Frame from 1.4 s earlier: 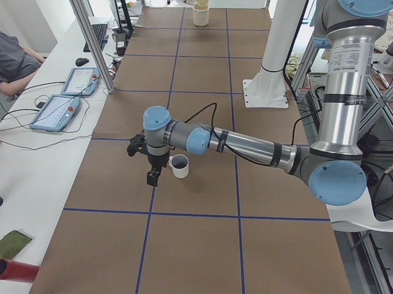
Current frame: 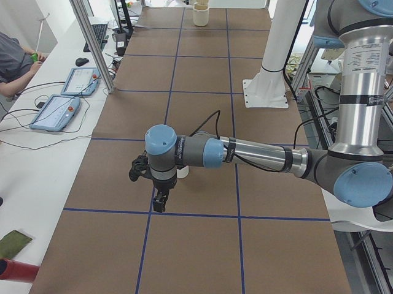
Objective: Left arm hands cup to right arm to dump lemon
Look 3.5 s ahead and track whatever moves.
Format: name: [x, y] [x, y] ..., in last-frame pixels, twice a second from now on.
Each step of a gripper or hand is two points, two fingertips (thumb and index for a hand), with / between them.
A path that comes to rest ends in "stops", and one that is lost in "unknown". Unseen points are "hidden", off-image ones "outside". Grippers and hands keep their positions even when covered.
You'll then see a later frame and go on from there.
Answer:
green-handled reacher stick: [39, 39] [22, 34] [21, 36] [21, 39] [22, 41] [22, 43] stops
human hand on the left: [41, 57]/[45, 59] [25, 44]/[30, 50] [15, 31]/[15, 35] [7, 20]/[3, 22] [6, 20]/[2, 22] [4, 20]/[1, 22] [4, 20]/[1, 20] [3, 19]/[1, 18]
robot's left gripper: [162, 209]/[171, 189] [167, 207]/[175, 185] [169, 208]/[176, 186] stops

